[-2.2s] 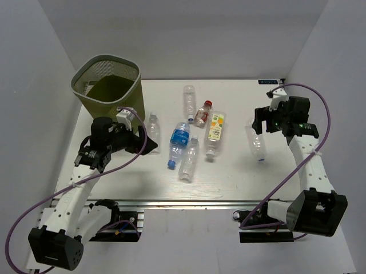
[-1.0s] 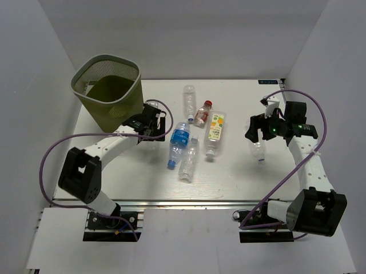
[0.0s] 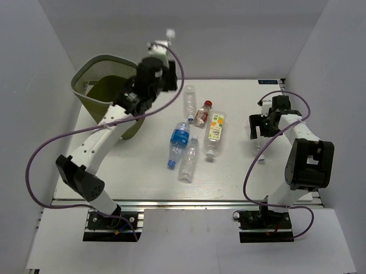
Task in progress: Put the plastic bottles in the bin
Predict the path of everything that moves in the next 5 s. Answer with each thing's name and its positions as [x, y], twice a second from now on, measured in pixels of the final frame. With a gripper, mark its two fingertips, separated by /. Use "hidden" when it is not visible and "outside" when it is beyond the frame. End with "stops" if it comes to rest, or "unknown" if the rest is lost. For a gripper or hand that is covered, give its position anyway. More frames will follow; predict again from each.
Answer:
clear bottle with white cap: [166, 59] [117, 30] hidden hidden [116, 109] stops
clear bottle with blue-white cap: [256, 140] [257, 141] [258, 138] [228, 100] [173, 62] [137, 59] [123, 77] [118, 107] hidden hidden hidden
bottle with blue label: [178, 144] [178, 144] [178, 144] [178, 144] [178, 144] [178, 144] [178, 144] [179, 144] [179, 143] [179, 140] [163, 111]
clear bottle with blue-white cap: [189, 159] [189, 159] [189, 159] [189, 159] [189, 159] [189, 159] [189, 159] [194, 160] [201, 160] stops
robot's left gripper: [162, 77]/[175, 77] [108, 56]/[121, 53] [118, 64]/[140, 63] [169, 144]/[182, 151] [164, 154]/[179, 160] [160, 164]/[176, 169] [161, 166]/[177, 171] [165, 163]/[180, 168] [168, 150]/[185, 155] [168, 141]/[184, 146] [169, 116]/[179, 117]
robot's right gripper: [252, 138]/[268, 136] [252, 141]/[268, 139] [254, 144]/[265, 143] [241, 101]/[248, 96] [166, 78]/[169, 70] [127, 70]/[130, 59] [110, 75]/[117, 62] [120, 62]/[125, 56] [212, 75]/[216, 73] [221, 121]/[230, 114] [218, 133]/[230, 125]

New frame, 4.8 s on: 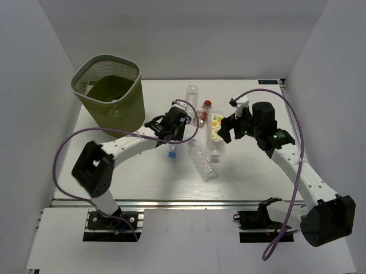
bottle with blue label: [177, 133] [132, 62] [111, 65] [110, 94] stops
clear bottle with blue-white cap: [202, 160] [202, 160] [202, 160] [203, 159] [205, 159] [193, 125] [152, 70] [120, 65] [123, 75] [126, 69] [120, 77]
robot's left gripper: [171, 131]/[180, 134] [130, 65]/[143, 62] [91, 68]/[110, 60] [118, 73]/[141, 76] [146, 130]/[162, 136] [154, 160]/[168, 162] [158, 172]/[172, 174] [162, 177]/[176, 179] [173, 164]/[188, 167] [179, 166]/[193, 171] [175, 174]/[190, 179]
robot's right gripper: [218, 132]/[232, 122] [210, 136]/[217, 131] [196, 142]/[203, 134] [193, 153]/[204, 144] [193, 160]/[203, 152] [187, 136]/[192, 128] [146, 54]/[154, 40] [106, 73]/[113, 59] [107, 69]/[119, 51] [115, 60]/[123, 51] [105, 72]/[113, 62]

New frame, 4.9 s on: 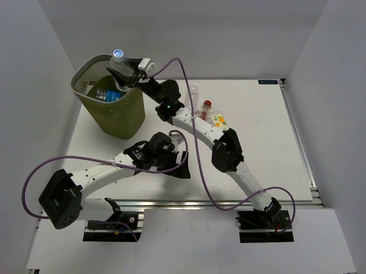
clear bottle with blue-white cap: [121, 71] [118, 95] [117, 101] [117, 102] [117, 102] [117, 102] [117, 102] hidden hidden hidden [116, 104]
clear bottle with blue-white cap: [190, 103] [190, 103] [190, 103] [191, 103] [195, 104] [199, 104] [191, 99] [177, 48] [126, 36] [96, 48] [115, 83]
small bottle with red cap: [202, 114] [202, 114] [202, 114] [202, 114] [204, 114] [208, 116] [208, 117] [210, 117] stops
robot's left gripper: [175, 172]/[190, 177] [175, 174]/[190, 179] [180, 152]/[197, 156] [184, 102]/[201, 103] [175, 99]/[191, 99] [186, 103]/[201, 104] [190, 112]/[199, 115] [185, 79]/[197, 81] [95, 51]/[112, 45] [96, 71]/[109, 65] [88, 77]/[109, 68]
robot's right gripper: [108, 66]/[115, 56] [105, 79]/[118, 62] [182, 16]/[184, 15] [239, 116]/[239, 116] [240, 129]/[244, 127] [240, 132]/[244, 130] [239, 133]/[243, 131] [229, 138]/[239, 134] [218, 146]/[227, 146] [215, 150]/[224, 149] [213, 154]/[224, 153]

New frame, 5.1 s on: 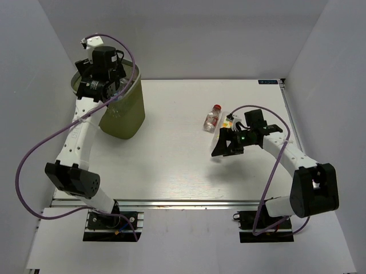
juice bottle with fruit label: [223, 135] [223, 135] [223, 134] [225, 132] [225, 127] [212, 102] [165, 64] [116, 71] [110, 83] [108, 86] [108, 86]
small bottle with red cap: [212, 118] [212, 118] [211, 118] [210, 118] [207, 118] [204, 117] [205, 117] [205, 117] [205, 117] [205, 117] [208, 116]
robot's left gripper: [92, 78]/[114, 70] [139, 108]/[156, 113] [141, 122]/[156, 127] [140, 132]/[155, 136] [143, 139]/[157, 142] [145, 156]/[158, 159] [146, 163]/[158, 165] [145, 165]/[157, 168] [148, 161]/[160, 162] [182, 124]/[195, 130] [195, 109]/[210, 115]
robot's right gripper: [212, 154]/[222, 155] [212, 149]/[225, 151] [211, 149]/[224, 153] [217, 154]/[225, 157] [221, 149]/[229, 151] [216, 128]/[224, 126] [178, 87]/[185, 82] [135, 90]/[141, 84] [132, 87]/[144, 74] [226, 103]/[242, 98] [243, 125]/[259, 124]

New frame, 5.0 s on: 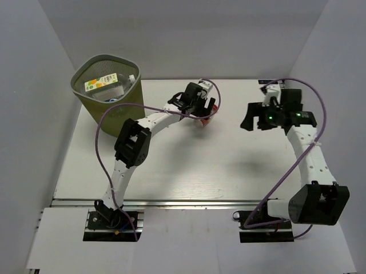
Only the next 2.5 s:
small bottle with red cap: [208, 116] [207, 116] [188, 92] [116, 39] hidden hidden
robot's left gripper: [195, 108]/[209, 115] [199, 118]/[211, 124] [192, 97]/[203, 101] [112, 61]/[127, 55] [102, 86]/[122, 78] [147, 81]/[165, 86]
robot's right gripper: [240, 126]/[256, 124] [245, 130]/[260, 130] [250, 135]/[250, 134] [247, 140]/[247, 140] [244, 141]/[251, 139] [243, 142]/[257, 138]

